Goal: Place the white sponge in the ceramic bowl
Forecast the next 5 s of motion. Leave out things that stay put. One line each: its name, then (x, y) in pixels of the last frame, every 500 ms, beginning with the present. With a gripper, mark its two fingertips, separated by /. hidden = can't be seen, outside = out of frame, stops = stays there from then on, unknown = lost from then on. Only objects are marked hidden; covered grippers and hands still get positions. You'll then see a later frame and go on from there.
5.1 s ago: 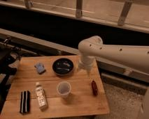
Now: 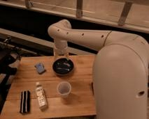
robot's right gripper: (55, 62)/(68, 60) (51, 61)/(65, 59) (50, 61)/(63, 59) (48, 61)/(61, 59) (44, 61)/(57, 58) (41, 62)/(53, 60) (41, 64)/(53, 62) (40, 66)/(52, 64) (39, 65)/(51, 63) (34, 65)/(45, 63) (35, 66)/(46, 64)

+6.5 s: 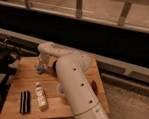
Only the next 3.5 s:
blue-gray sponge: (40, 68) (37, 69) (33, 70) (31, 71) hidden hidden hidden hidden
robot's right gripper: (36, 70)/(47, 68) (35, 70)/(46, 68) (29, 73)/(40, 70) (23, 76)/(34, 71) (24, 76)/(35, 71) (27, 73)/(38, 69) (29, 73)/(38, 71) (33, 72)/(34, 71)

